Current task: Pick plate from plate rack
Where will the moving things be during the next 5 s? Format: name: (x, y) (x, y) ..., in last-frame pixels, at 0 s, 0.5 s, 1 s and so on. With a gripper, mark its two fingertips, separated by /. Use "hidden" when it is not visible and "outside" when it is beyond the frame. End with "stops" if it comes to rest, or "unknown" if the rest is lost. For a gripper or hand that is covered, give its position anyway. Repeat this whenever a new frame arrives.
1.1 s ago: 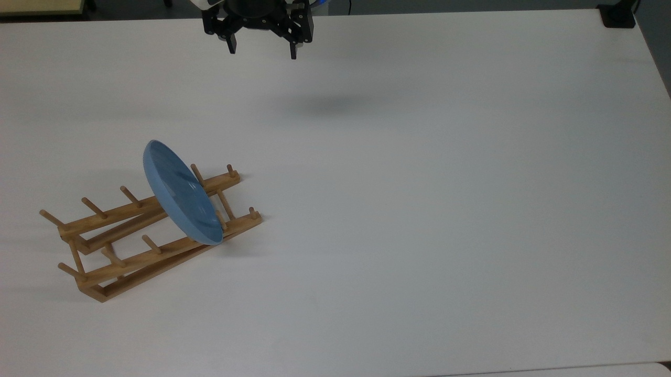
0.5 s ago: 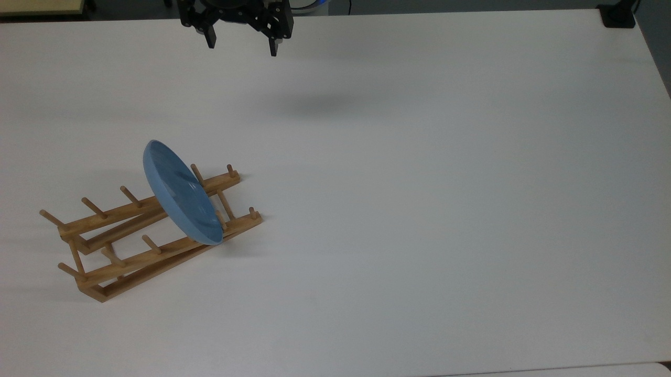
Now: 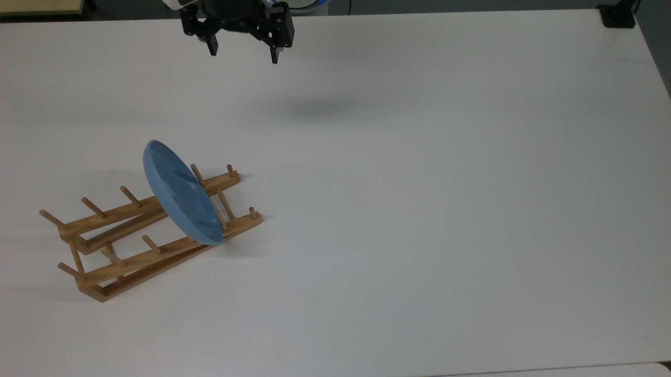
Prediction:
blue plate: (183, 193) (183, 193) (183, 193) (183, 193) (180, 193) (176, 194) (176, 194) (176, 194) (177, 192) (174, 183) (167, 161)
gripper: (218, 52)/(273, 59) (207, 61)/(266, 68) (151, 102)/(209, 111) (127, 140)/(178, 145) (127, 161)/(155, 162) (131, 162)/(146, 162) (122, 161)/(154, 162) (124, 167)/(153, 167) (131, 172)/(139, 172) (125, 164)/(130, 164) (101, 133)/(107, 134)

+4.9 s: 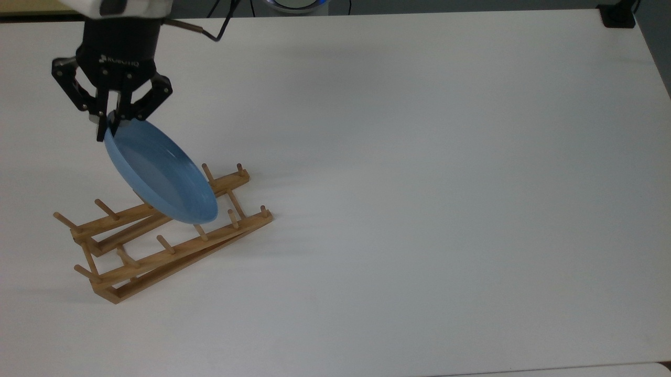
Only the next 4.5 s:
blue plate: (160, 169) (183, 132) (184, 92) (174, 95) (165, 105) (201, 116) (238, 120) (253, 119) stops
gripper: (102, 138)/(108, 139) (121, 108)/(126, 108) (132, 78)/(136, 78) (126, 87)/(129, 87) (119, 102)/(123, 102) (152, 120)/(155, 119) (199, 128)/(202, 127) (200, 131)/(230, 124) (216, 101)/(265, 96) (244, 66)/(298, 68)

